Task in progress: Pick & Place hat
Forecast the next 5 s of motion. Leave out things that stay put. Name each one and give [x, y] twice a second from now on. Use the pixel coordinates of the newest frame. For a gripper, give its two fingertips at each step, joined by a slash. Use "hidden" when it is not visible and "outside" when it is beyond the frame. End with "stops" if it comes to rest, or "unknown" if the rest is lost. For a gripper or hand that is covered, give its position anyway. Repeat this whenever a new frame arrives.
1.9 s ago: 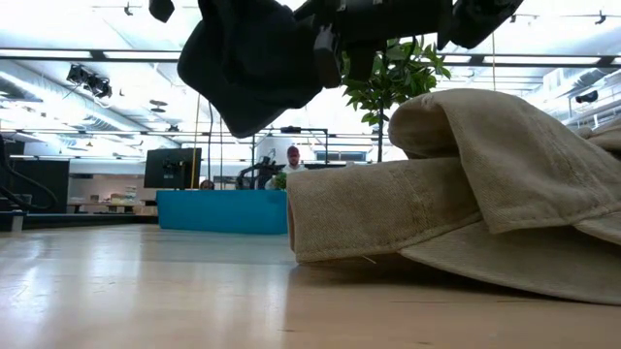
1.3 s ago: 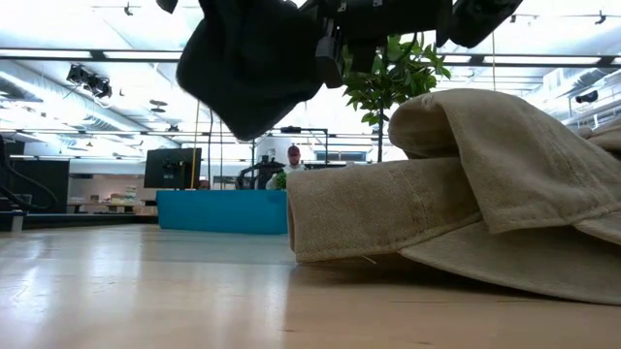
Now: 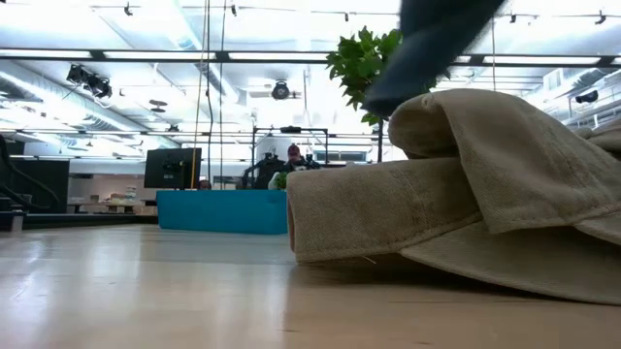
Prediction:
dark baseball cap: [435, 34] [527, 73] [487, 105] [495, 122] [488, 121] [435, 55] [369, 0] hidden hidden hidden hidden
robot's left gripper: outside outside outside outside outside [238, 0]/outside outside outside outside outside outside
robot's right gripper: outside [478, 23]/[478, 23] [460, 53]/[460, 53] [468, 78]/[468, 78] [464, 82]/[464, 82] outside outside outside outside outside outside

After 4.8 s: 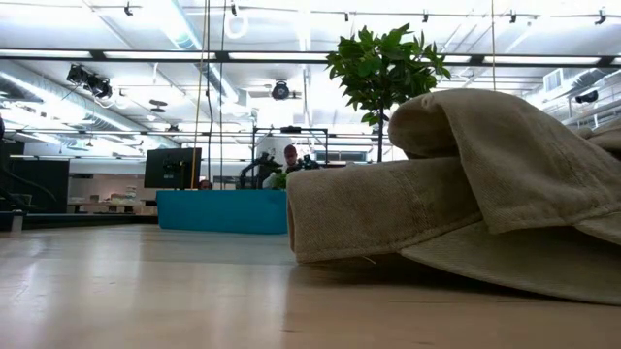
dark baseball cap: hidden hidden hidden hidden hidden hidden hidden [498, 67] [484, 101] [479, 111] [475, 119]
robot's right gripper: outside outside outside outside outside outside outside [469, 20]/[467, 24] [459, 67]/[457, 69] [456, 81]/[454, 82] [453, 82]/[452, 84]

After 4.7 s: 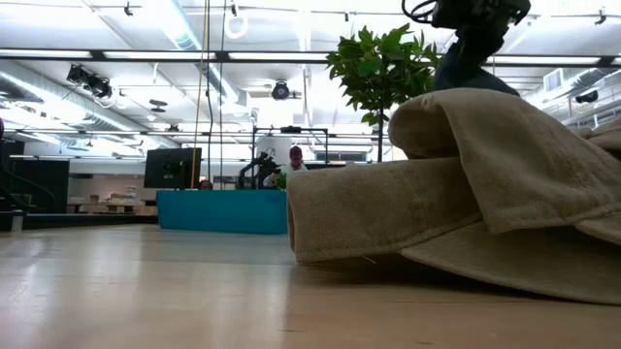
dark baseball cap: [477, 112] [473, 123] [468, 133] hidden hidden hidden hidden hidden hidden hidden hidden
robot's right gripper: [453, 82]/[452, 83] [453, 83]/[452, 85] [447, 103]/[445, 105] [447, 137]/[446, 138] [442, 167]/[441, 167] [443, 177]/[443, 178] [444, 173]/[444, 175] [432, 179]/[432, 181] [438, 188]/[438, 189] [449, 191]/[451, 195] [448, 177]/[457, 194]

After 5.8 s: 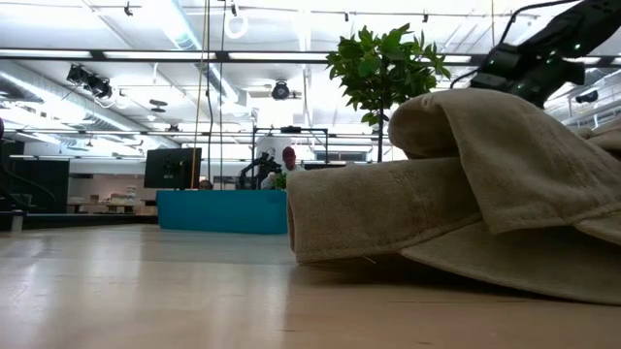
beige baseball cap: [444, 226] [444, 226] [444, 226] [444, 226] [444, 226] [444, 226] [444, 226] [444, 226] [446, 224] [451, 223] [461, 224]
beige baseball cap: [524, 170] [524, 170] [524, 170] [524, 170] [524, 170] [524, 170] [524, 170] [524, 170] [525, 170] [529, 169] [538, 167]
robot's left gripper: outside outside [266, 12]/outside [269, 107]/[293, 68] [294, 155]/[321, 115] [293, 155]/[321, 115] [295, 161]/[319, 122] [325, 195]/[349, 150] [347, 228]/[366, 177] [365, 192]/[371, 125] [375, 158]/[377, 110]
robot's right gripper: [457, 143]/[465, 159] [469, 84]/[471, 92] [544, 46]/[544, 47] [540, 9]/[543, 25] outside outside outside outside outside outside outside

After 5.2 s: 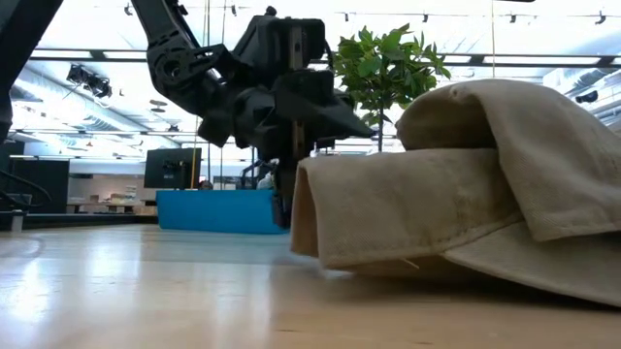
beige baseball cap: [466, 224] [468, 225] [468, 224] [468, 224] [466, 214] [469, 147] [426, 103] [379, 72] [356, 33] [325, 6] [290, 26]
beige baseball cap: [541, 166] [541, 167] [541, 167] [542, 167] [548, 164] [572, 136] [565, 146] [545, 180] [532, 208] [522, 231] [522, 231]
robot's left gripper: [363, 180]/[366, 133] [346, 231]/[357, 197] [336, 253]/[352, 222] [328, 251]/[349, 212] [357, 196]/[360, 187] [349, 69]/[349, 68] outside outside outside outside outside

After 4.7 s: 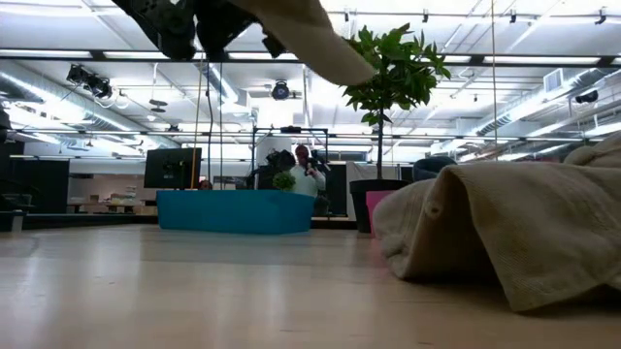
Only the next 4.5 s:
beige baseball cap: [301, 15] [283, 34] [279, 60] [273, 94] [258, 119] [248, 131] [244, 142] [240, 154] [241, 168] [245, 174]
robot's left gripper: outside outside [276, 4]/[276, 4] [266, 47]/[266, 47] [262, 73]/[262, 73] [234, 70]/[234, 70] [233, 72]/[233, 72] [241, 94]/[241, 94] [246, 117]/[246, 117] [253, 131]/[253, 131]

